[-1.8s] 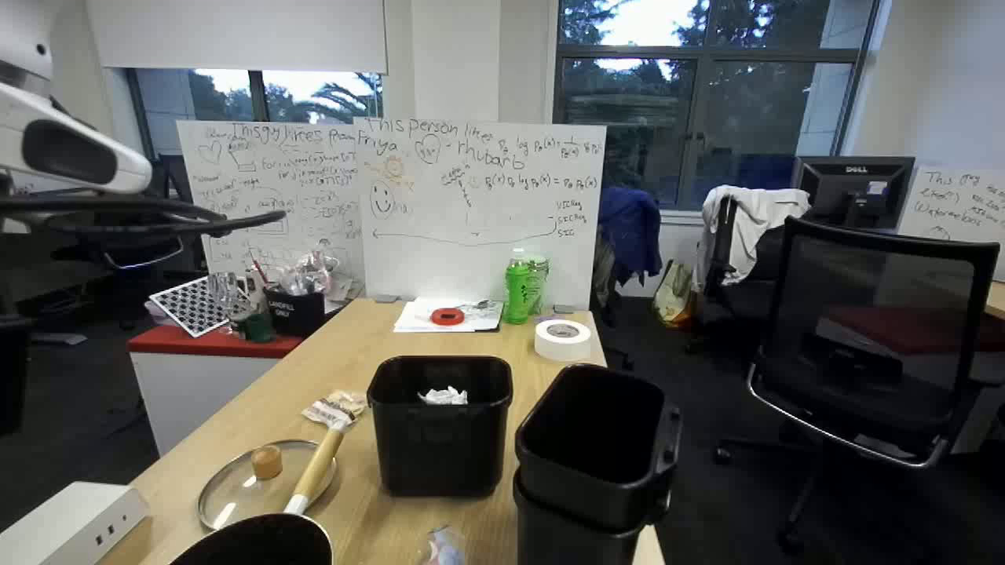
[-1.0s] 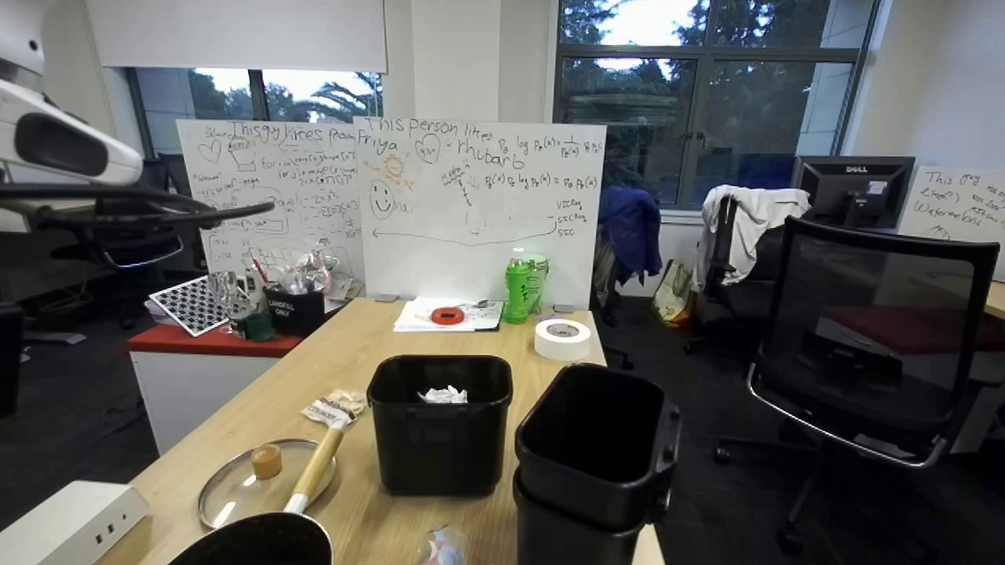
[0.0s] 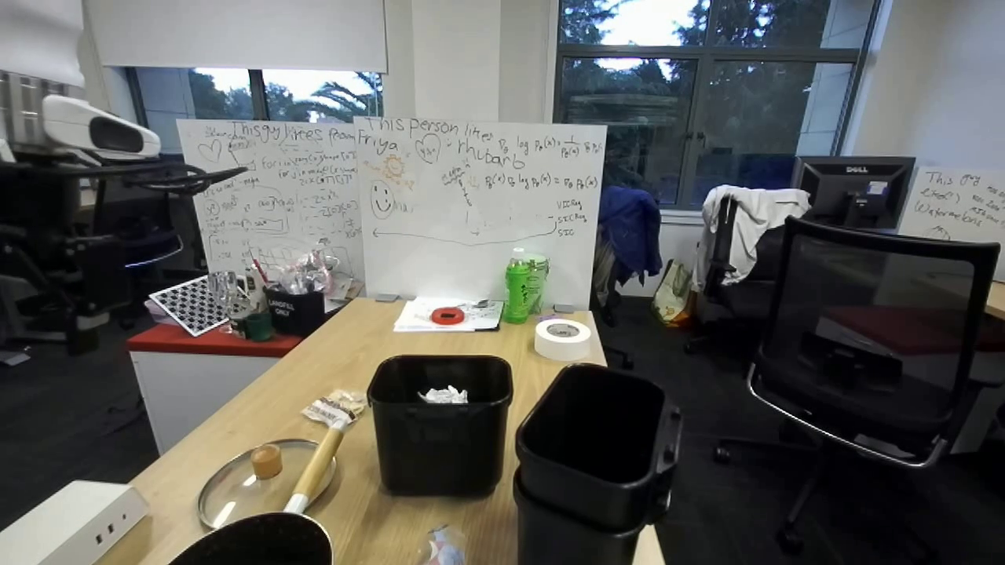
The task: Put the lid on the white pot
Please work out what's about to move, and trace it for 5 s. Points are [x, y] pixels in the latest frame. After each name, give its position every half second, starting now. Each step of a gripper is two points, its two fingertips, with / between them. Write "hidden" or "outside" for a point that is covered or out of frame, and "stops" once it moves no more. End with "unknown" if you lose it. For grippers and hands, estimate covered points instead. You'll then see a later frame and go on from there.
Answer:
gripper: [87, 350]/outside [131, 338]/[40, 325] [131, 338]/[40, 325] [145, 355]/[93, 331] [166, 380]/[143, 350] [166, 375]/[143, 345] [189, 403]/[185, 363] [249, 432]/[254, 386] [247, 459]/[261, 413] [239, 475]/[256, 427] [240, 483]/[257, 434]

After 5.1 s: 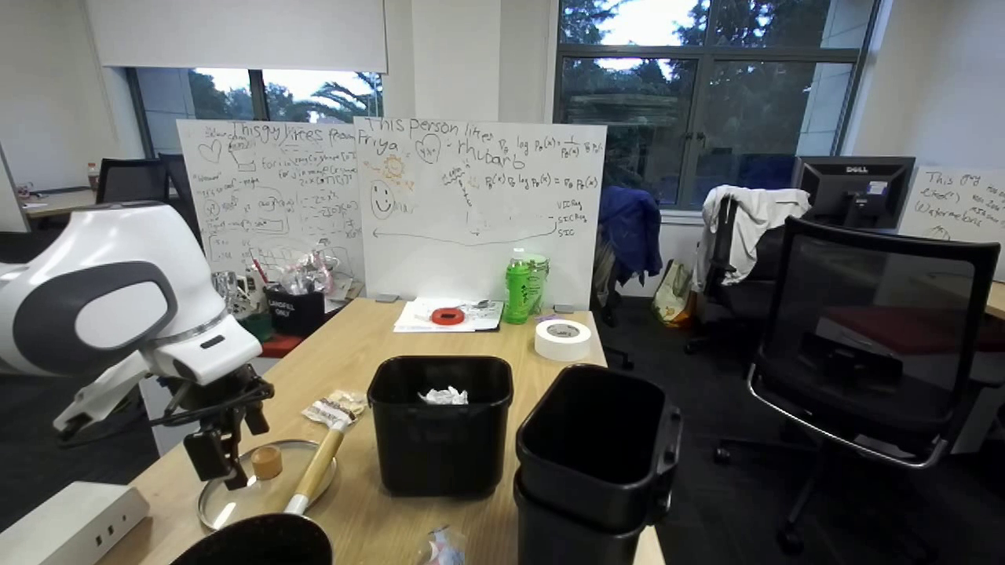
glass lid with wooden knob: [267, 483] [267, 483] [267, 483] [267, 483] [264, 485] [260, 487] [244, 474] [218, 459] [203, 464] [216, 478] [261, 490]
gripper: [241, 482]/[259, 434] [244, 480]/[261, 432] [244, 482]/[261, 433] [252, 487]/[268, 439] [268, 477]/[278, 449] [267, 476]/[274, 456] [250, 466]/[257, 446] [222, 441]/[231, 421] [202, 448]/[212, 425] [216, 464]/[229, 438] [258, 476]/[278, 446]

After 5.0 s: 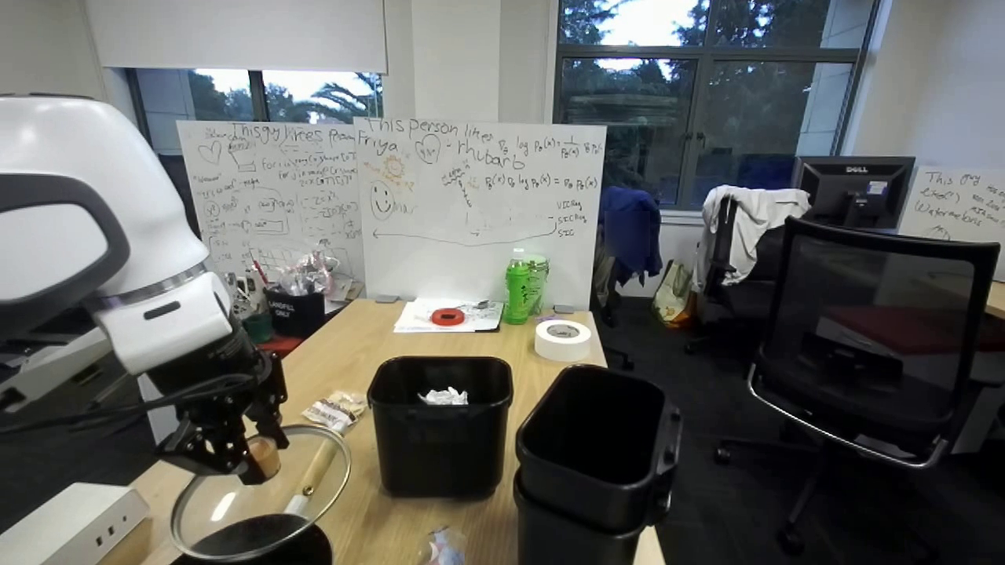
glass lid with wooden knob: [261, 490] [252, 521] [242, 540] [250, 558] [256, 558] [256, 560] [255, 561] [251, 562] [236, 563] stops
gripper: [258, 476]/[278, 446] [249, 510]/[275, 477] [237, 526]/[266, 493] [240, 555]/[271, 521] [249, 551]/[279, 518] [251, 556]/[280, 523] [251, 557]/[281, 523] [247, 558]/[277, 524] [227, 561]/[259, 527] stops

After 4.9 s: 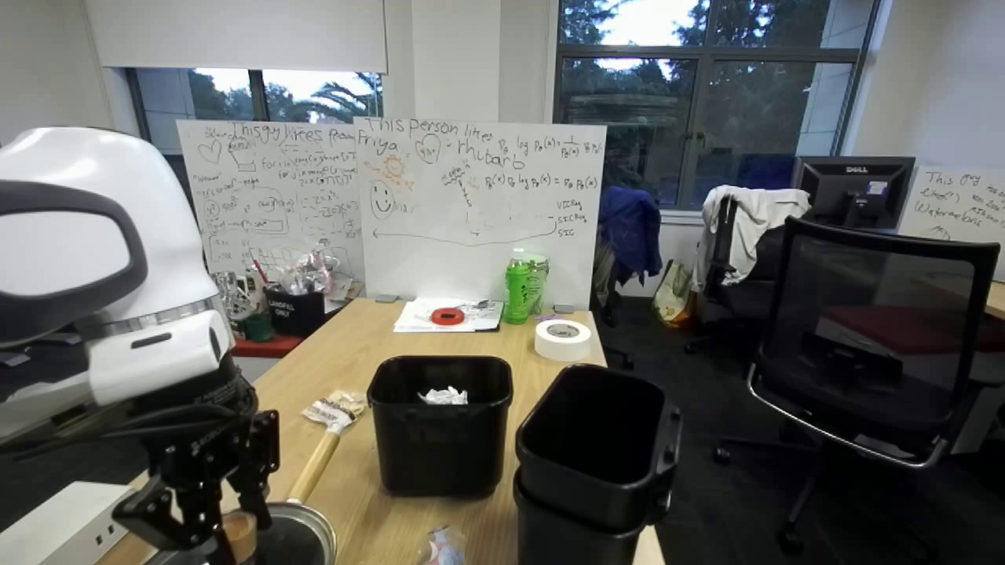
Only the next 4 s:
glass lid with wooden knob: [236, 563] [248, 555] [267, 541] [239, 556] [227, 563] stops
gripper: [228, 561]/[259, 527] [241, 550]/[269, 516] [258, 540]/[284, 505] outside/[255, 526] outside/[245, 540] outside/[245, 542] outside/[245, 542] outside/[254, 511] outside/[246, 490]

